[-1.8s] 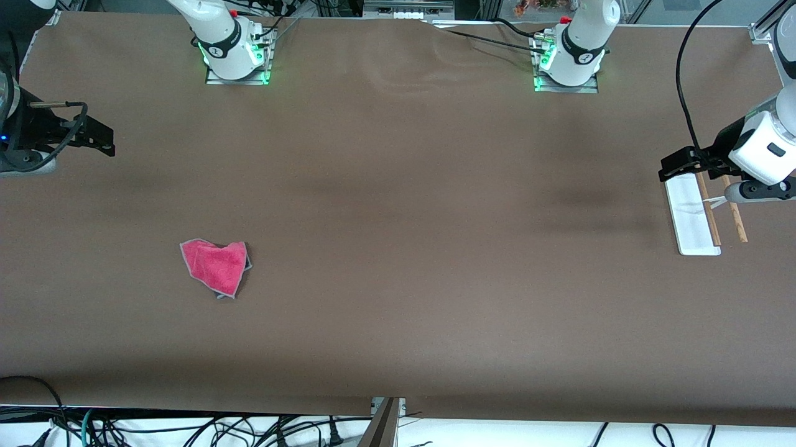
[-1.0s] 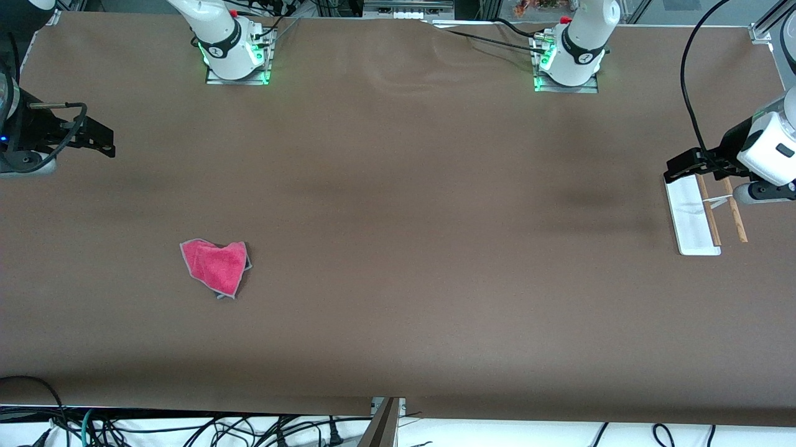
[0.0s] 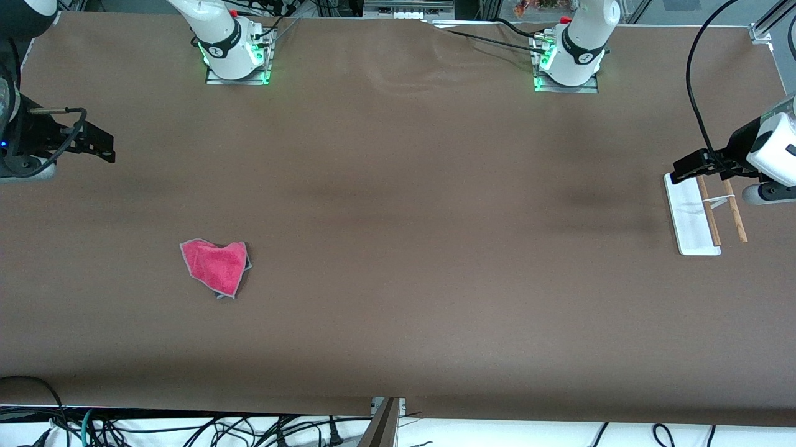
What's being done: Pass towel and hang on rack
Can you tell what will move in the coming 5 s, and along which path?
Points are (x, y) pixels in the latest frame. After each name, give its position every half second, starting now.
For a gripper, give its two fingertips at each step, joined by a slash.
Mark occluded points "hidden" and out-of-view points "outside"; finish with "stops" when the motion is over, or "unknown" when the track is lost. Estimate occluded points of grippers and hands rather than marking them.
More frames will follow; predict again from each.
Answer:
pink towel: (218, 266) (218, 266) (218, 266) (218, 266) (218, 266) (218, 266) (218, 265) (219, 264) (225, 264) (239, 263) (256, 255)
robot's right gripper: (57, 162)/(111, 158) (89, 196)/(137, 191) (134, 244)/(174, 237) (176, 283)/(212, 272) (201, 301)/(234, 286) (209, 301)/(239, 285) (215, 298)/(237, 285) (223, 291)/(231, 286) (227, 290)/(232, 287) (231, 289)/(233, 288) (242, 276)/(244, 275)

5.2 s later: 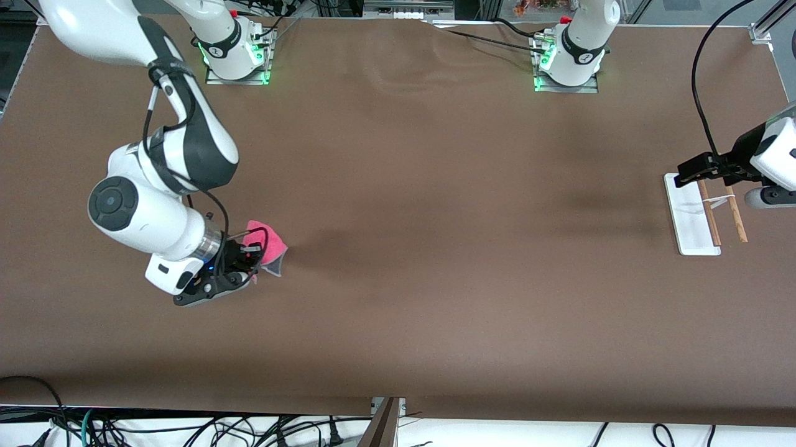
pink towel: (264, 250) (314, 234) (360, 219) (408, 203) (427, 190) (438, 182) stops
robot's left gripper: (677, 183)/(723, 181) (667, 177)/(713, 183) (641, 163)/(679, 182) (588, 142)/(608, 170) (531, 140)/(545, 163) (486, 146)/(502, 160) (453, 158)/(472, 160) (445, 166)/(465, 163) (457, 168)/(478, 178) (455, 180)/(475, 207) (436, 174)/(450, 208)
robot's right gripper: (250, 271)/(253, 270) (299, 256)/(302, 255) (344, 240)/(346, 239) (391, 223)/(394, 222) (417, 207)/(419, 206) (431, 195)/(433, 194) stops

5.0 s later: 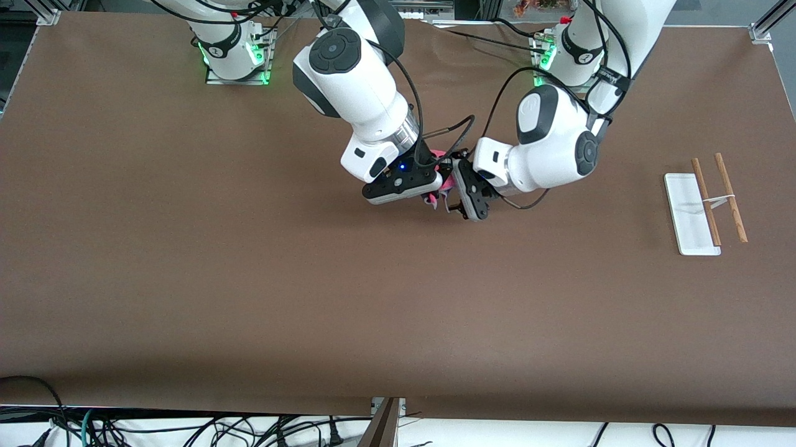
pink towel: (439, 179) (436, 183) (433, 187) (433, 188) (433, 189) (433, 189) (436, 203) (440, 221) (471, 216) (558, 207) (632, 212)
robot's left gripper: (434, 173)/(448, 207) (425, 165)/(437, 199) (427, 176)/(434, 194) (430, 174)/(441, 203) (438, 177)/(448, 204) (438, 182)/(444, 199) (445, 194)/(446, 195) (460, 194)/(460, 195) (485, 188)/(485, 189) (583, 184)/(583, 185) (689, 182)/(690, 182)
robot's right gripper: (432, 197)/(435, 196) (430, 199)/(432, 199) (422, 207)/(425, 206) (423, 206)/(426, 206) (423, 206)/(426, 206) (423, 206)/(426, 206) (423, 206)/(426, 205) (417, 207)/(433, 204) (401, 207)/(444, 198) (366, 221)/(409, 212) (241, 243)/(285, 232)

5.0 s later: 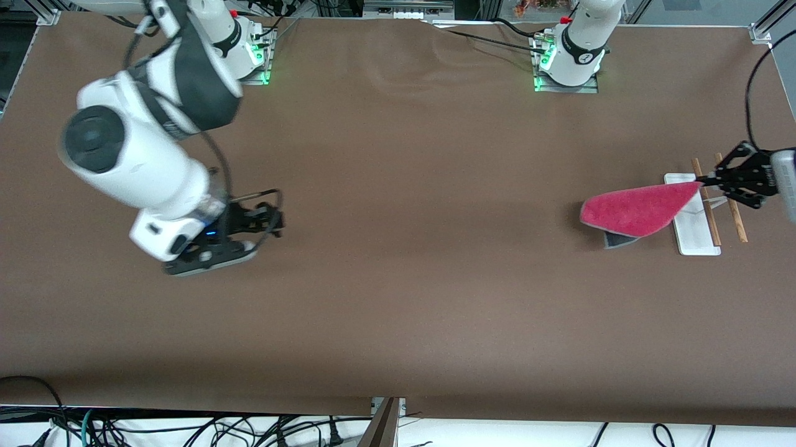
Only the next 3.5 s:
pink towel: (636, 212) (713, 212) (719, 212) (714, 211) stops
robot's left gripper: (696, 183)/(696, 183) (751, 189)/(751, 189) (783, 186)/(783, 187) outside outside outside outside (726, 189)/(764, 205)
robot's right gripper: (231, 244)/(276, 234) (123, 222)/(171, 221) (36, 169)/(89, 177) (28, 154)/(85, 154) (30, 153)/(86, 153) (32, 155)/(88, 154) stops

